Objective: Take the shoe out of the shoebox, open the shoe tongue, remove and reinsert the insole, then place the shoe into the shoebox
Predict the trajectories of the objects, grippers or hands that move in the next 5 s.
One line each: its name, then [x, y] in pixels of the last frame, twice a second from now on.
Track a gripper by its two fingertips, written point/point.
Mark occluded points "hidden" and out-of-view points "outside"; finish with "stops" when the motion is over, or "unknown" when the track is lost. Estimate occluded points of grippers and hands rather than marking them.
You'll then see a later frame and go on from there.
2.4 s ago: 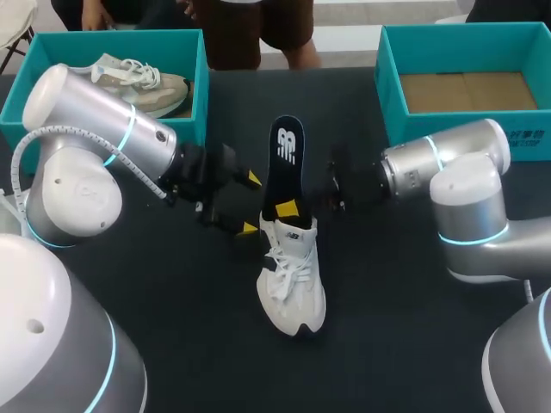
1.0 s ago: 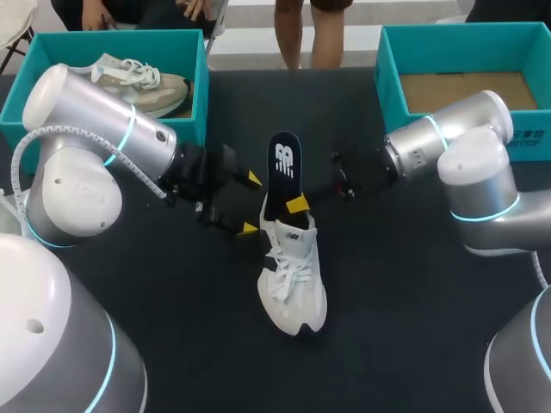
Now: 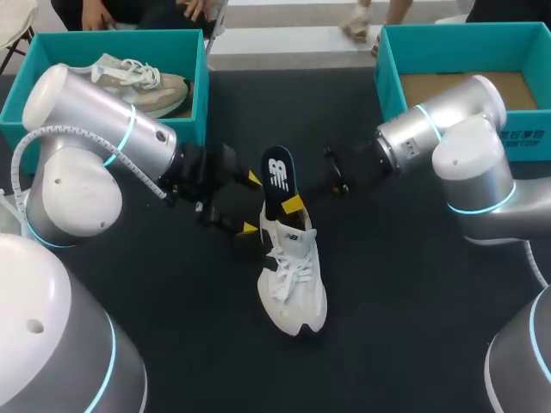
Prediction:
black insole with white logo: [284, 216] [285, 223] [286, 231] [286, 237] [288, 250] [288, 252] [289, 253] [289, 256] stops
robot's right gripper: [284, 213]/[284, 210] [284, 217]/[284, 217] [284, 225]/[284, 223] [283, 208]/[283, 208] [286, 228]/[286, 227] [287, 217]/[287, 215] [287, 215]/[287, 215] [286, 225]/[286, 224] [282, 210]/[283, 207] [276, 204]/[276, 203] [273, 205]/[273, 204]

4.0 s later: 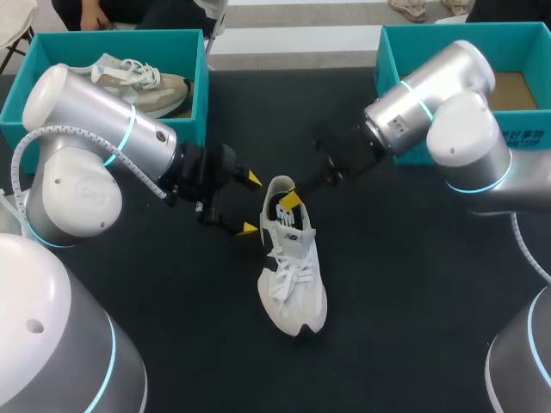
robot's left gripper: [257, 192]/[254, 231] [257, 192]/[254, 231] [257, 192]/[254, 231] [257, 192]/[254, 231] [257, 192]/[254, 231] [257, 192]/[254, 231] [257, 192]/[254, 231] [253, 190]/[250, 229] [209, 165]/[204, 203] [192, 145]/[184, 184] [193, 132]/[183, 172]
robot's right gripper: [282, 210]/[283, 207] [276, 204]/[276, 203] [273, 205]/[273, 204] [269, 196]/[269, 192] [274, 168]/[275, 163] [302, 158]/[302, 158] [307, 160]/[307, 160] [306, 161]/[306, 161] [287, 185]/[287, 185] [283, 218]/[283, 218] [294, 227]/[294, 227]

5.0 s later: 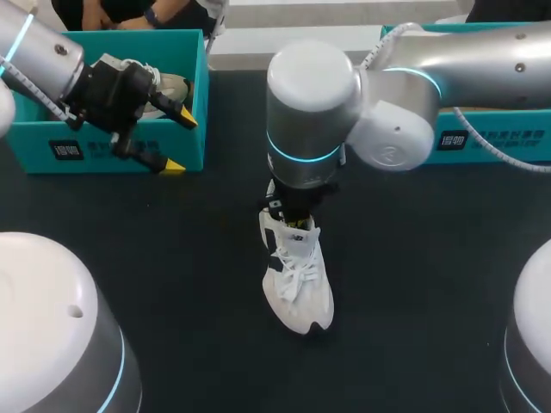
robot's right gripper: [294, 227]/[294, 227] [303, 226]/[303, 226] [298, 230]/[298, 230] [294, 228]/[294, 228] [304, 221]/[304, 221] [288, 225]/[288, 225] [291, 214]/[291, 214] [284, 216]/[284, 216] [279, 225]/[279, 225] [292, 218]/[292, 218] [299, 225]/[299, 225]

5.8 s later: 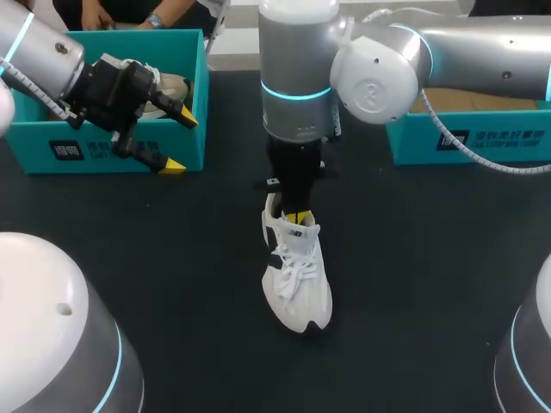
robot's right gripper: [294, 226]/[294, 226] [290, 232]/[295, 231] [270, 237]/[308, 230] [270, 240]/[314, 232] [270, 243]/[317, 236] [270, 248]/[317, 243] [286, 245]/[307, 242] [289, 228]/[307, 224] [289, 220]/[304, 217] [291, 213]/[305, 209] [287, 222]/[298, 219]

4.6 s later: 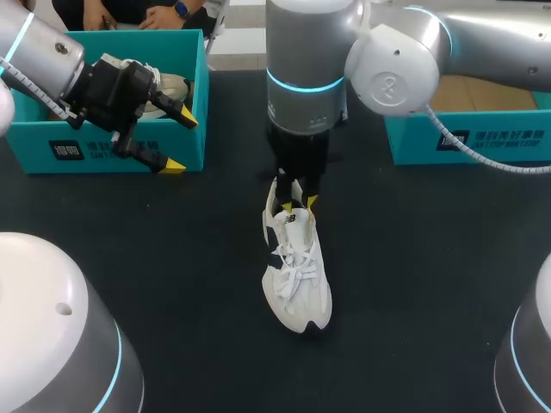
white sneaker: [296, 256] [296, 256] [296, 256] [296, 256] [296, 256] [296, 256] [302, 238] [311, 210] [333, 163] [337, 159] [399, 124]
robot's right gripper: [290, 213]/[303, 209] [287, 219]/[299, 214] [277, 220]/[301, 193] [288, 211]/[302, 173] [290, 197]/[293, 160] [289, 204]/[288, 180] [292, 196]/[292, 190] [296, 156]/[296, 150] [309, 94]/[308, 88] [310, 87]/[310, 80] [362, 64]/[360, 58]

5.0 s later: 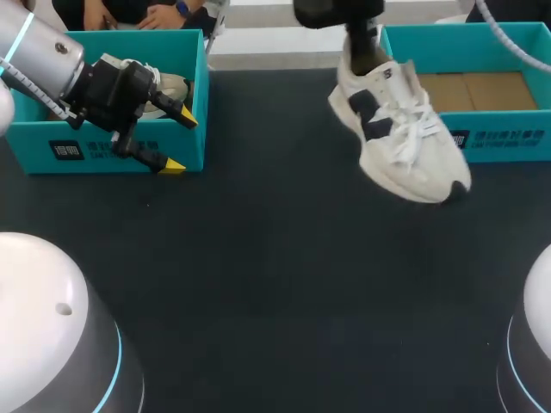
white sneaker: [399, 124] [478, 97] [524, 83] [536, 80] [549, 72] [549, 74] [540, 72] [516, 56] [510, 56] [503, 63] [496, 70]
robot's right gripper: [362, 64]/[360, 58] [452, 41]/[451, 36] [483, 32]/[482, 28] [510, 28]/[509, 23] outside outside outside outside outside outside outside

